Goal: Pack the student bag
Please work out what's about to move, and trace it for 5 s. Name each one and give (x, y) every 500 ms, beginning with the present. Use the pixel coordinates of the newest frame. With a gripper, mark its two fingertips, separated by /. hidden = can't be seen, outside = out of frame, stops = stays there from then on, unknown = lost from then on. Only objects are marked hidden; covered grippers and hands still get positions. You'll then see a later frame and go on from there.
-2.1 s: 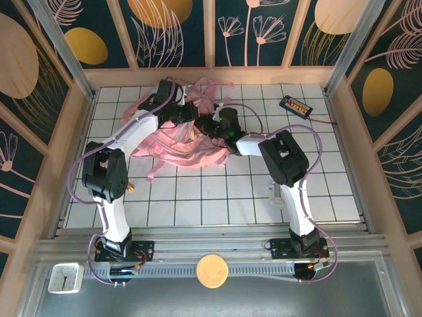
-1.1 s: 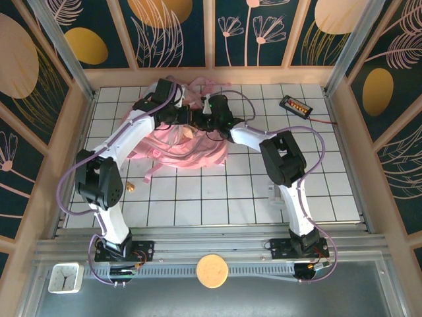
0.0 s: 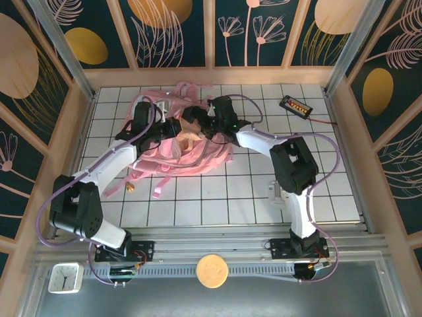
pink backpack: (177, 133) (177, 134) (175, 134) (173, 135) (168, 133) (166, 130) (164, 129) (162, 125) (165, 125) (168, 127) (171, 129)
tan paper item: (190, 133) (193, 136) (190, 137) (185, 135) (178, 135) (178, 131) (176, 131) hidden (181, 128) (185, 128) (189, 128)
robot's left gripper: (179, 126)/(180, 125) (180, 130)/(181, 129) (180, 130)/(181, 129) (179, 126)/(180, 125) (178, 121)/(179, 120) (177, 123)/(179, 122) (171, 126)/(176, 124) (168, 127)/(177, 123) (157, 121)/(167, 116) (153, 127)/(164, 121) (154, 134)/(164, 128)
robot's right gripper: (183, 116)/(196, 128) (204, 111)/(217, 123) (195, 130)/(206, 136) (186, 136)/(187, 137) (172, 136)/(173, 136) (168, 139)/(180, 135) (167, 140)/(184, 132) (166, 137)/(183, 127) (174, 137)/(191, 127) (186, 127)/(202, 123) (204, 120)/(211, 128)

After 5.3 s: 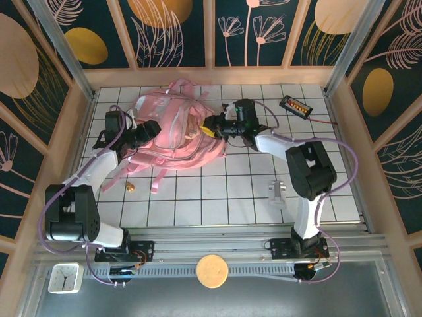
pink backpack: (173, 129) (172, 129) (166, 124) (164, 124) (164, 126) (166, 131) (165, 130) stops
robot's left gripper: (149, 133)/(159, 127) (156, 138)/(165, 132) (155, 135)/(164, 131) (155, 135)/(164, 129) (155, 138)/(164, 133) (152, 140)/(162, 134) (153, 145)/(162, 138) (153, 145)/(162, 139) (154, 146)/(162, 140) (144, 151)/(157, 140) (150, 169)/(155, 151)
robot's right gripper: (200, 126)/(202, 129) (189, 132)/(190, 133) (176, 123)/(177, 124) (170, 126)/(171, 127) (178, 131)/(184, 138) (191, 135)/(206, 142) (176, 160)/(186, 157) (173, 152)/(182, 150) (170, 152)/(179, 150) (175, 152)/(176, 151) (173, 150)/(174, 150)

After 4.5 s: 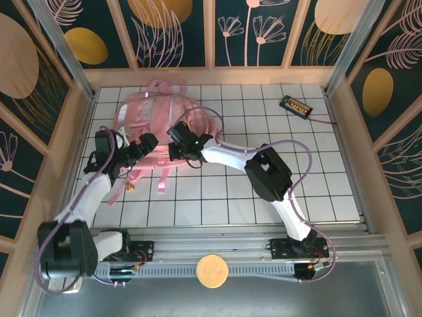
tan paper item: hidden hidden hidden hidden hidden (193, 140) (186, 141) (179, 142) hidden hidden hidden
robot's left gripper: (144, 152)/(157, 140) (150, 169)/(155, 151) (152, 162)/(154, 144) (154, 156)/(153, 138) (162, 155)/(162, 149) (162, 155)/(162, 154) (144, 154)/(144, 154) (145, 153)/(145, 153) (145, 152)/(145, 152) (144, 151)/(144, 151) (145, 147)/(145, 145)
robot's right gripper: (175, 152)/(176, 151) (173, 151)/(174, 151) (173, 151)/(173, 151) (171, 146)/(171, 146) (171, 146)/(172, 146) (186, 156)/(187, 155) (221, 135)/(221, 135) (173, 158)/(185, 149) (170, 162)/(181, 156) (172, 153)/(174, 152) (171, 150)/(171, 150)

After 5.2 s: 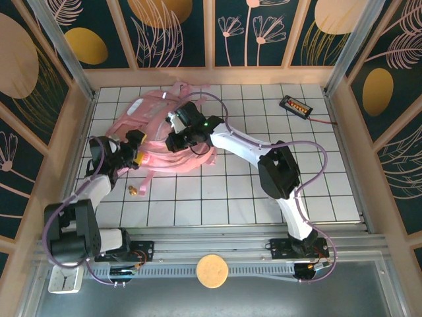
pink backpack: (161, 131) (160, 132) (159, 131) (157, 131) stops
robot's left gripper: (143, 153)/(145, 135) (155, 166)/(155, 151) (157, 152)/(157, 151) (152, 155)/(152, 155) (138, 155)/(139, 152) (135, 157)/(137, 139) (136, 157)/(137, 140) (143, 155)/(144, 151) (143, 147)/(143, 146) (142, 144)/(142, 143) (144, 141)/(144, 141)
robot's right gripper: (168, 147)/(168, 147) (163, 148)/(163, 148) (162, 149)/(163, 149) (182, 151)/(182, 151) (190, 140)/(197, 136) (158, 155)/(170, 146) (160, 153)/(171, 148) (161, 155)/(175, 151) (164, 139)/(177, 137) (162, 148)/(171, 143) (166, 149)/(172, 144)

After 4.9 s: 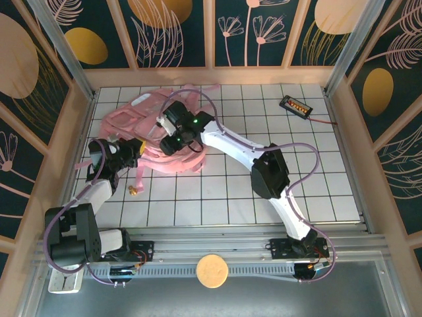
robot's left gripper: (144, 142)/(144, 141) (144, 142)/(144, 141) (142, 143)/(142, 143) (142, 143)/(142, 142) (143, 142)/(143, 141) (144, 141)/(144, 141) (145, 141)/(145, 141) (145, 140)/(145, 140) (143, 145)/(143, 144) (143, 145)/(143, 144) (140, 154)/(143, 137)
robot's right gripper: (166, 149)/(174, 142) (171, 145)/(171, 145) (188, 139)/(189, 138) (165, 142)/(175, 140) (165, 145)/(175, 144) (164, 144)/(173, 143) (164, 147)/(170, 146) (169, 145)/(169, 145) (192, 141)/(192, 141) (175, 143)/(187, 143) (191, 133)/(194, 135)

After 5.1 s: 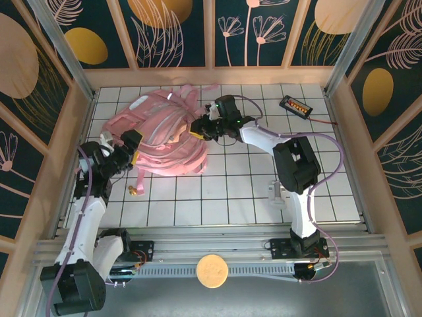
tan paper item: (177, 135) (176, 136) hidden hidden hidden hidden (187, 139) (185, 140) hidden hidden hidden
robot's left gripper: (137, 151)/(142, 134) (130, 120)/(144, 108) (142, 124)/(155, 117) (146, 121)/(159, 116) (149, 127)/(163, 121) (152, 134)/(164, 129) (153, 135)/(164, 130) (153, 136)/(164, 130) (154, 136)/(165, 131) (149, 129)/(160, 124) (150, 133)/(164, 127)
robot's right gripper: (189, 132)/(192, 134) (181, 133)/(183, 135) (172, 132)/(172, 132) (163, 125)/(163, 125) (171, 128)/(175, 132) (184, 132)/(184, 133) (189, 125)/(198, 135) (190, 139)/(190, 139) (179, 140)/(179, 140) (168, 130)/(168, 131) (171, 136)/(172, 137)

